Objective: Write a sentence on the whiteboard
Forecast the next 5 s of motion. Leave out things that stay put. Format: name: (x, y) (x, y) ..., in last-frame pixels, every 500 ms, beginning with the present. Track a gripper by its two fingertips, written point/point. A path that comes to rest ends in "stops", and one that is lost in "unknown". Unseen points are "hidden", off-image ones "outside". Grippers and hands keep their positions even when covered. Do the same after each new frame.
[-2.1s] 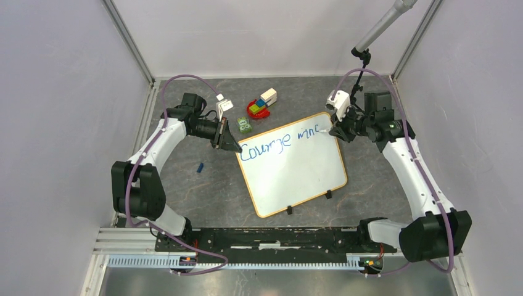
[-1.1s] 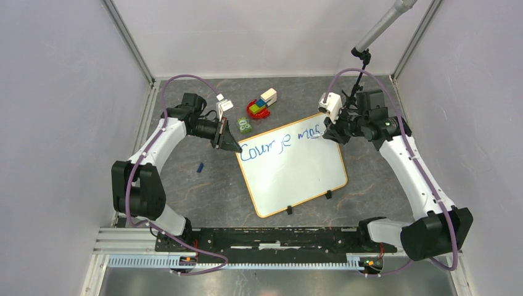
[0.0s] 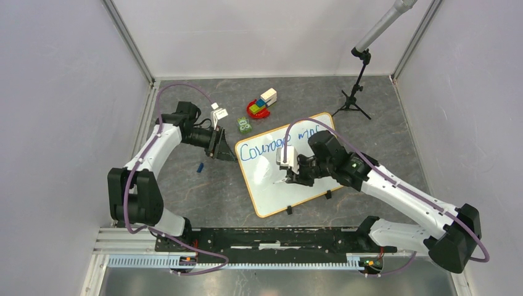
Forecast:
white marker: (287, 181) (282, 182) (278, 181) (277, 180) (277, 179) (273, 179) (276, 184) (278, 183) (277, 181) (279, 183) (280, 176)
robot's right gripper: (286, 179)/(286, 178) (280, 182)/(280, 180) (276, 180)/(276, 178) (273, 178)/(273, 176) (273, 175)/(273, 173) (268, 175)/(268, 173) (272, 180)/(272, 178) (274, 176)/(274, 174) (273, 175)/(274, 173) (276, 180)/(276, 178) (275, 152)/(275, 151)

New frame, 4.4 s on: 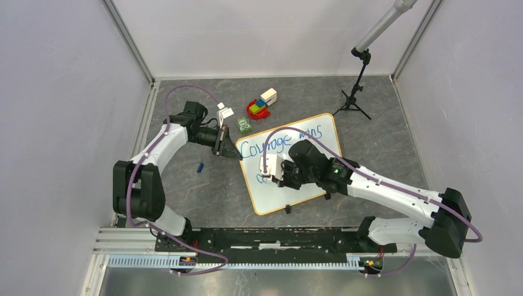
white marker: (279, 184) (280, 176) (282, 169) (282, 163) (280, 160) (281, 166) (281, 170) (279, 169) (280, 175) (283, 177) (282, 171)
robot's right gripper: (276, 181)/(276, 179) (273, 155)/(273, 153) (283, 158)/(284, 156) (281, 162)/(282, 161) (280, 159)/(280, 158) (282, 169)/(283, 167) (280, 170)/(280, 168) (278, 169)/(278, 167) (279, 174)/(279, 172) (283, 177)/(283, 175) (281, 170)/(282, 168)

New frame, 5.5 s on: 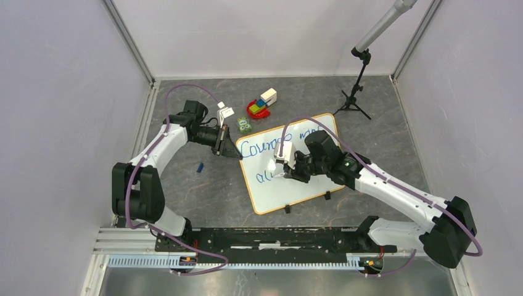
white marker: (284, 176) (286, 172) (288, 174) (288, 173) (290, 169) (291, 171) (290, 171) (291, 173) (293, 170) stops
robot's right gripper: (285, 174)/(285, 172) (286, 171)/(286, 169) (287, 171)/(287, 169) (289, 172)/(289, 170) (289, 167)/(289, 166) (291, 169)/(292, 167) (289, 169)/(289, 168) (290, 172)/(291, 170) (292, 169)/(293, 168) stops

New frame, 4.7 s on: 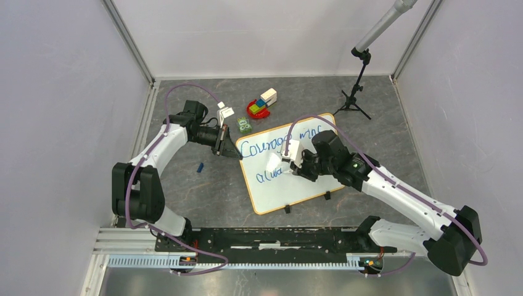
white marker: (294, 172) (295, 169) (296, 168) (298, 169) (300, 169) (301, 164) (300, 172) (299, 176) (303, 170) stops
robot's right gripper: (293, 171)/(294, 169) (295, 168)/(295, 166) (295, 166)/(295, 165) (297, 165)/(297, 163) (299, 168)/(299, 166) (300, 160)/(300, 159) (300, 171)/(301, 170) (295, 176)/(296, 174) (304, 169)/(304, 167) (304, 166)/(305, 165) (302, 164)/(303, 163)

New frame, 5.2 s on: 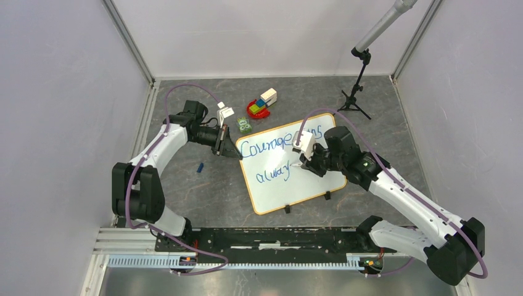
white marker: (303, 166) (305, 169) (304, 172) (307, 173) (309, 171) (307, 167) (296, 157) (277, 148) (253, 144) (247, 142) (248, 138)
robot's left gripper: (242, 157)/(242, 157) (242, 157)/(242, 157) (242, 157)/(242, 157) (242, 157)/(242, 157) (242, 157)/(242, 157) (242, 157)/(242, 157) (234, 147)/(239, 150) (189, 154)/(198, 155) (190, 171)/(198, 173) (195, 167)/(202, 171) (200, 167)/(203, 169)
robot's right gripper: (302, 164)/(303, 163) (304, 168)/(305, 166) (304, 170)/(305, 168) (304, 173)/(305, 171) (308, 169)/(309, 168) (306, 167)/(307, 165) (297, 161)/(297, 159) (278, 145)/(278, 144) (247, 142)/(248, 140) (246, 142)/(247, 140) (249, 136)/(250, 135)

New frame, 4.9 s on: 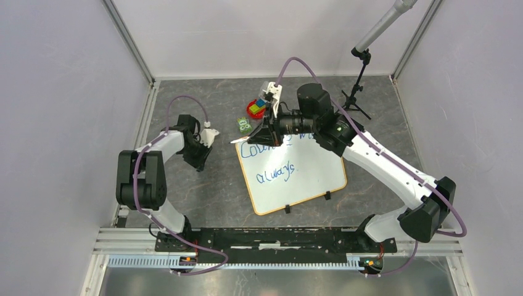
white marker: (248, 139) (248, 129) (232, 142) (232, 150) (231, 157) (230, 161) (228, 162) (227, 163) (227, 164) (240, 157) (283, 147)
robot's left gripper: (200, 167)/(203, 169) (198, 168)/(200, 169) (185, 162)/(186, 163) (200, 165)/(201, 166) (205, 164)/(205, 166) (207, 168)/(207, 170) (207, 167)/(207, 169) (207, 168)/(207, 170) (209, 168)/(209, 170) (217, 160)/(217, 162) (252, 149)/(252, 151)
robot's right gripper: (248, 138)/(249, 137) (251, 124)/(252, 122) (231, 142)/(232, 140) (234, 155)/(234, 154) (230, 161)/(231, 160) (228, 161)/(229, 160) (227, 162)/(228, 161) (227, 163)/(227, 162) (226, 164)/(226, 163) (229, 158)/(230, 157) (265, 149)/(265, 148)

